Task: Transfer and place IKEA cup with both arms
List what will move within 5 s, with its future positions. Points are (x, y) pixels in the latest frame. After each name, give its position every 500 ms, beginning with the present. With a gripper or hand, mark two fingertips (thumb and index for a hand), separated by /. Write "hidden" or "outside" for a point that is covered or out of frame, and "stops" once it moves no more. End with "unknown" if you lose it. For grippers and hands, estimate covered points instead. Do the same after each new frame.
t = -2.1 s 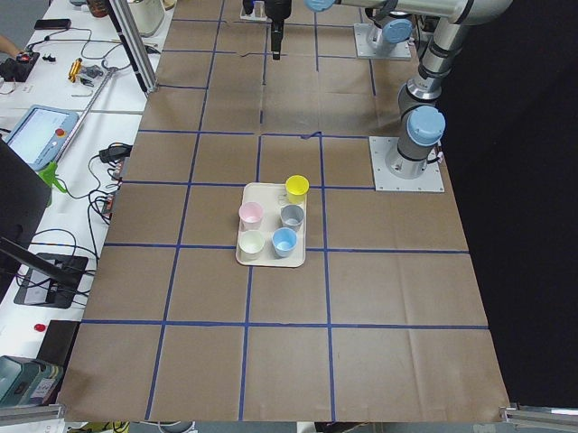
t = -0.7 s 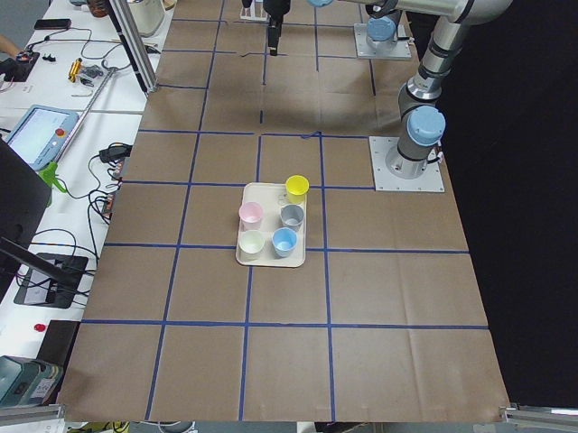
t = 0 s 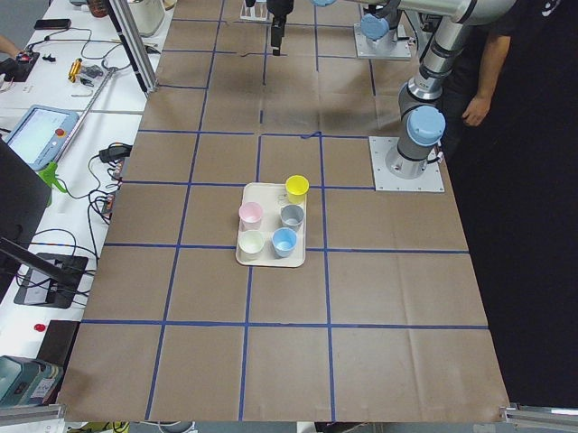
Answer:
human hand on the right: (462, 116)/(466, 123) (498, 198)/(503, 203) outside outside outside outside outside outside outside outside outside

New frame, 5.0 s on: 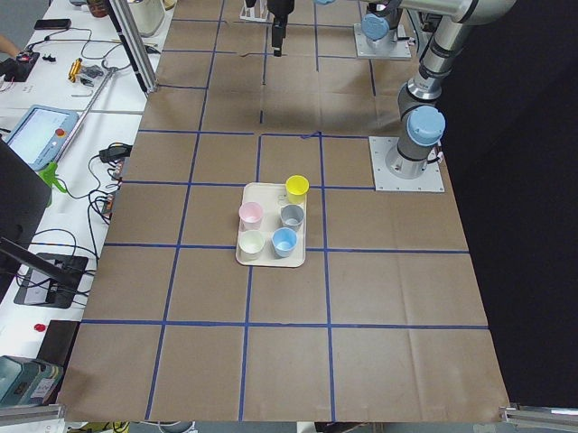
robot's left gripper: (278, 57)/(282, 40) (273, 70)/(283, 52) (282, 78)/(292, 51) (294, 65)/(297, 33) (282, 51)/(282, 20) (277, 30)/outside (282, 15)/outside (279, 16)/outside (278, 13)/outside (278, 9)/outside outside
robot's right gripper: outside outside outside outside/(275, 5) outside/(276, 11) stops

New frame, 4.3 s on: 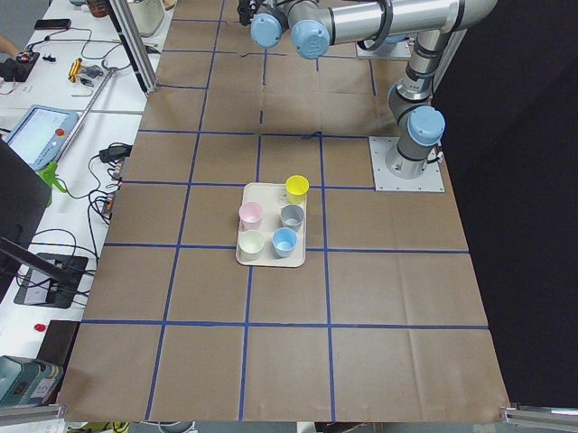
light blue cup: hidden hidden hidden hidden (286, 30) (278, 83) (270, 136) (264, 169) (263, 180) (263, 186) (263, 189)
robot's left gripper: (277, 11)/outside outside outside outside (285, 14)/(285, 14) (282, 71)/(282, 71) (275, 124)/(275, 124) (270, 160)/(270, 160) (269, 175)/(269, 174) (269, 179)/(270, 178) (264, 182)/(270, 170)
robot's right gripper: outside/(275, 13) outside/(275, 13) outside/(275, 13) outside/(273, 12) outside/(269, 7) outside outside outside stops

